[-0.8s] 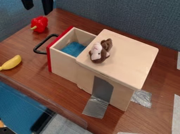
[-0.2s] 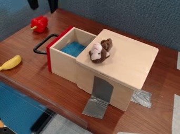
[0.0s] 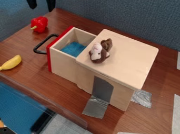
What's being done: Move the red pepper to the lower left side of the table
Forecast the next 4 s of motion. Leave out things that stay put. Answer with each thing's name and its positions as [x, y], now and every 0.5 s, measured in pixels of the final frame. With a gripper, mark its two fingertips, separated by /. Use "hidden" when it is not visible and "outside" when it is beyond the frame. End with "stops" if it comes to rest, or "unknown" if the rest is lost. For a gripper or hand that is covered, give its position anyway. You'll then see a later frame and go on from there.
red toy bell pepper: [39, 24] [39, 24] [39, 25] [40, 24] [38, 22] [22, 28] [10, 38] [5, 45] [4, 48]
black robot gripper: [33, 8]/[51, 11] [32, 17]/[47, 20] [31, 21]/[45, 25] [31, 22]/[45, 26] [29, 20]/[42, 24] [12, 26]/[25, 30] [2, 36]/[10, 42] [0, 43]/[4, 48] [0, 45]/[3, 51]

